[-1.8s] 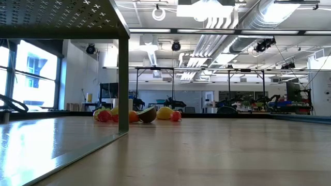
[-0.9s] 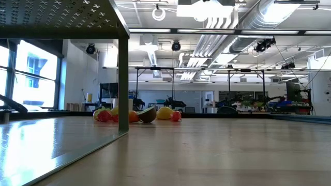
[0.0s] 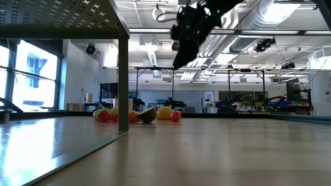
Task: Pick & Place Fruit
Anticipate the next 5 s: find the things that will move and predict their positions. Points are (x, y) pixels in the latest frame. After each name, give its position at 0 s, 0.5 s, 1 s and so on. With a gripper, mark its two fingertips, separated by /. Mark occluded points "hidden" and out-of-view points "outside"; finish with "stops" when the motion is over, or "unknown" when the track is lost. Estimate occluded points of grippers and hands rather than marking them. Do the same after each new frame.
red strawberry with green top: hidden hidden hidden hidden hidden hidden hidden (168, 104) (166, 45) hidden hidden
yellow lemon: (165, 113) (165, 113) (165, 113) (165, 113) (165, 113) (163, 113) (160, 114) (156, 114) (156, 114) (160, 114) (164, 114)
robot's right gripper: (175, 63)/(176, 67) (174, 94)/(173, 95) (179, 102)/(180, 103) (172, 101)/(180, 105) (173, 108)/(179, 110) (170, 110)/(176, 113) (173, 111)/(174, 111) (172, 102)/(173, 102) (172, 47)/(172, 47) outside outside

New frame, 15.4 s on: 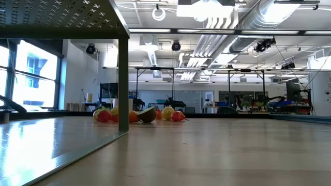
robot's right gripper: outside outside outside outside (166, 2)/(171, 12) (165, 48)/(173, 54) (165, 85)/(178, 92) (164, 101)/(175, 105) (163, 109)/(176, 111) (166, 110)/(177, 111) (167, 110)/(175, 111)

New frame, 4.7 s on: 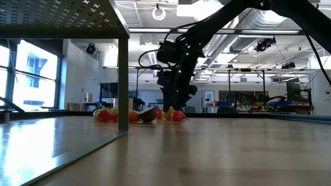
yellow lemon: (169, 114) (165, 114) (158, 113) (157, 113) (161, 113) (160, 113) (159, 113) stops
robot's left gripper: outside outside outside outside outside outside outside (123, 32)/(123, 32) (139, 60)/(139, 60) (161, 73)/(161, 73) (160, 82)/(160, 82)
robot's right gripper: (166, 110)/(176, 111) (167, 110)/(174, 110) (173, 111)/(174, 111) (175, 91)/(176, 91) (170, 84)/(171, 85) (169, 63)/(169, 63) (169, 41)/(169, 41) (180, 5)/(180, 6) outside (191, 9)/(191, 9) (194, 14)/(194, 14)

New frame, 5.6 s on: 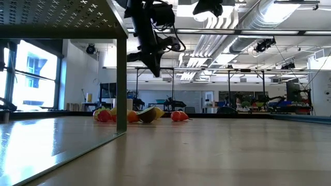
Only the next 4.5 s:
yellow lemon: (156, 113) (155, 113) (155, 113) (155, 113) (152, 113) (154, 113) (156, 114) (158, 114) (163, 114) (167, 114)
robot's left gripper: (158, 74)/(158, 74) (163, 77)/(163, 77) (167, 75)/(167, 75) (167, 75)/(167, 75) (166, 75)/(166, 75) (166, 74)/(166, 74) (157, 90)/(157, 90) (159, 91)/(159, 91) (158, 104)/(158, 104) (163, 109)/(163, 109)
robot's right gripper: (194, 14)/(194, 14) (194, 14)/(194, 14) (194, 14)/(194, 14) (195, 15)/(195, 15) (200, 27)/(200, 27) (198, 46)/(198, 46) (198, 56)/(198, 57) stops

